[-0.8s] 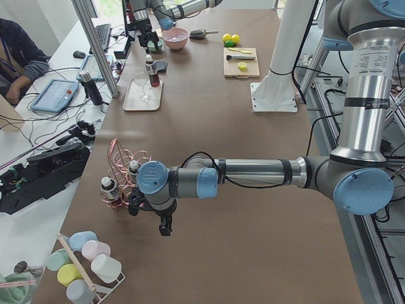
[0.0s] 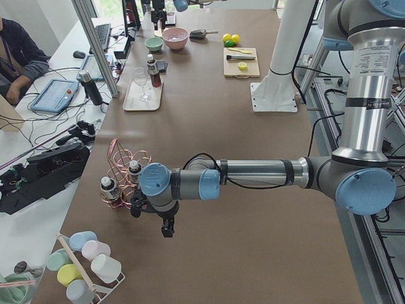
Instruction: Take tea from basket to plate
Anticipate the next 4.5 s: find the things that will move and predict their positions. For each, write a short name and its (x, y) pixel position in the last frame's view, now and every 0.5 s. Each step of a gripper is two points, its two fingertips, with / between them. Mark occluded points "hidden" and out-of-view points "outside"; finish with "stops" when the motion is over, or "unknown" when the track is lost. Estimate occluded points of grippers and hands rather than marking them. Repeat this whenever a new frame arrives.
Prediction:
robot's right gripper: (155, 29)/(162, 28) (181, 25)/(183, 21) (197, 15)/(195, 9) (195, 4)/outside stops

